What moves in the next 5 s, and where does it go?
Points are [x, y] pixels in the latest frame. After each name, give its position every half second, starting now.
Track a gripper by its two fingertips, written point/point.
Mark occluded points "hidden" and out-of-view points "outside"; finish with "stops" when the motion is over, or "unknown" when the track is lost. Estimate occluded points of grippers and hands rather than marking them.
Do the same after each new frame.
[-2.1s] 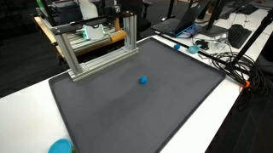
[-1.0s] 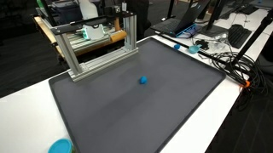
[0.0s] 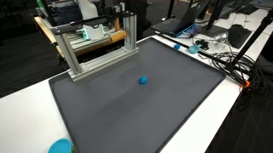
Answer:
gripper: outside outside outside [107, 3]/[122, 0] [106, 3]/[122, 1] [108, 5]/[123, 3] [109, 9]/[123, 7] [110, 10]/[122, 9] [110, 11]/[121, 9] [111, 12]/[120, 10] [111, 12]/[119, 10]

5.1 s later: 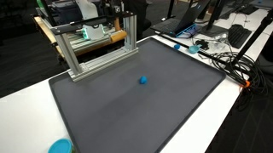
gripper: [111, 12]/[119, 10] [109, 11]/[120, 9] [110, 11]/[119, 10] [110, 10]/[119, 9] [111, 10]/[119, 9] [112, 10]/[119, 9] [112, 10]/[119, 9] [114, 8]/[121, 7] [113, 8]/[120, 7] [110, 8]/[122, 5] [111, 8]/[120, 7]

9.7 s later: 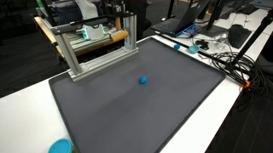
wooden hand roller: [119, 32] [118, 32] [123, 33] [128, 34] [135, 42] [141, 49] [147, 58] [147, 67] [144, 68] [144, 70] [145, 72]
gripper: [113, 12]/[120, 10] [112, 12]/[120, 10] [115, 10]/[123, 8] [121, 8]/[129, 7] [132, 12]/[140, 10] [134, 17]/[142, 14] [143, 35]/[151, 32] [143, 48]/[151, 45] [141, 47]/[150, 44] [140, 51]/[149, 48] [142, 53]/[150, 51]

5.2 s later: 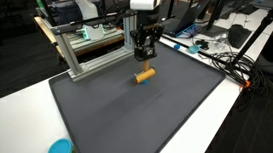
wooden hand roller: [145, 73] [145, 74] [145, 76] [145, 77] [145, 78] [145, 79] [146, 81] [144, 77] [144, 70] stops
gripper: [142, 54]/[151, 51] [142, 55]/[150, 53] [141, 57]/[150, 54] [140, 60]/[148, 57] [139, 60]/[147, 57] [141, 61]/[149, 59] [142, 63]/[151, 60] [135, 56]/[145, 53] [141, 49]/[150, 46] [142, 54]/[150, 51] [141, 54]/[149, 51]

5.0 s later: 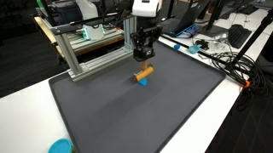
wooden hand roller: [144, 71] [143, 72] [143, 75] [143, 75] [143, 76] [142, 76] [141, 75] [139, 74] [131, 68] [133, 69] [140, 71]
blue dough lump: [142, 81] [143, 81] [143, 81] [143, 81] [143, 81] [143, 80] [142, 79] [140, 78] [129, 68] [126, 65] [125, 65]
gripper: [141, 54]/[149, 51] [139, 53]/[148, 50] [140, 58]/[149, 55] [141, 58]/[149, 56] [141, 60]/[150, 57] [140, 60]/[149, 57] [140, 59]/[148, 57] [137, 59]/[145, 56] [130, 58]/[138, 56] [135, 59]/[143, 56] [139, 56]/[147, 53]

